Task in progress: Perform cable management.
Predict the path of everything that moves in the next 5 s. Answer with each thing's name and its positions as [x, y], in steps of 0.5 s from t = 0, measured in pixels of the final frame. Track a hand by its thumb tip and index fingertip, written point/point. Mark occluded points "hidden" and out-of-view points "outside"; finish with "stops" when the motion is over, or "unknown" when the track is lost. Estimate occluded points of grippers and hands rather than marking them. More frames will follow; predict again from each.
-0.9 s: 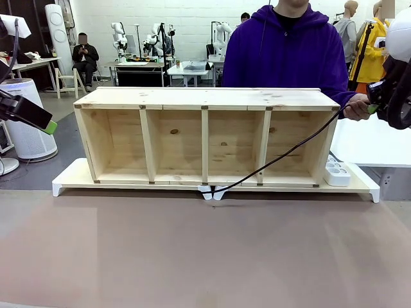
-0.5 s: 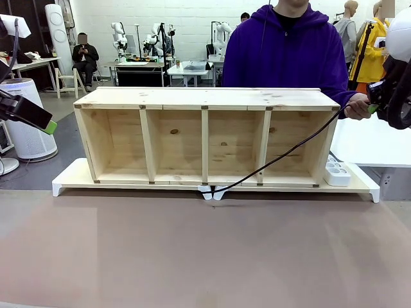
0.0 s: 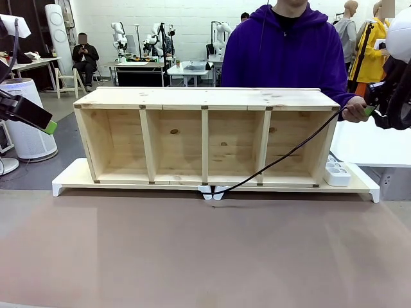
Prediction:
black power cable with plug: [294, 150] [297, 152] [305, 170] [311, 187] [314, 203] [317, 214] [316, 220] [309, 222] [316, 227] stops
human hand: [367, 106]/[364, 120] [367, 117]/[362, 127] [385, 131]/[384, 141] [395, 139]/[398, 149] outside outside outside [348, 145]/[355, 148] [343, 167]/[353, 168] [340, 167]/[350, 174] outside

